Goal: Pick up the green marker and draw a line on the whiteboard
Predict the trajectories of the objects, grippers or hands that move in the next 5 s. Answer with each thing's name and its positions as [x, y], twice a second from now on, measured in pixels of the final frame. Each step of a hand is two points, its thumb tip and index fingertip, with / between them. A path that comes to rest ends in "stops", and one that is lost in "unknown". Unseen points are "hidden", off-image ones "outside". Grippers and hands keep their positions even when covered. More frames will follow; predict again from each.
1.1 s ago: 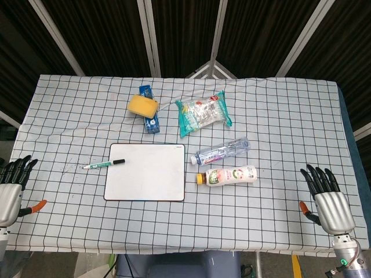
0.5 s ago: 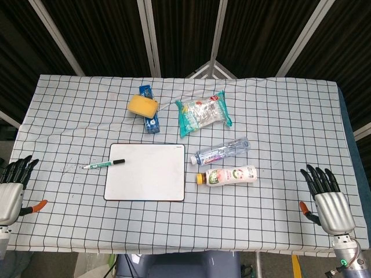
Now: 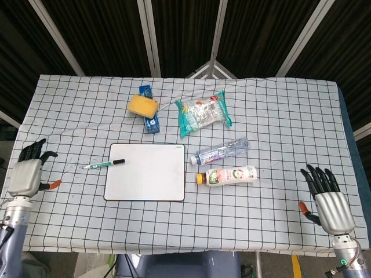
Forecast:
green marker with black cap: [104, 164] [104, 164] [104, 164] [106, 164] [113, 162] [131, 161] [154, 166] [160, 169] [153, 164] [143, 157] [155, 167]
left robot hand: [61, 181]/[57, 156] [90, 167]/[89, 154] [101, 166]/[99, 157] [107, 166]/[105, 160] [114, 165]/[113, 160] [132, 164]/[131, 158] [156, 168]/[154, 163] [162, 171]/[160, 166] [154, 166]/[153, 161] [145, 159]/[143, 155] [157, 169]/[155, 164]

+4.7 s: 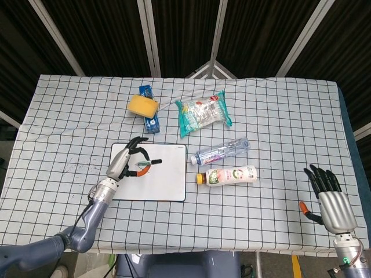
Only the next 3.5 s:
green marker with black cap: [148, 163] [160, 169] [163, 174] [148, 176] [127, 172] [109, 166] [101, 168] [100, 168]
left robot hand: [150, 165]/[148, 160] [161, 172]/[160, 167] [165, 176]/[163, 172] [150, 178]/[149, 173] [129, 175]/[127, 170] [109, 168]/[108, 163] [99, 172]/[98, 162] [95, 176]/[93, 148]

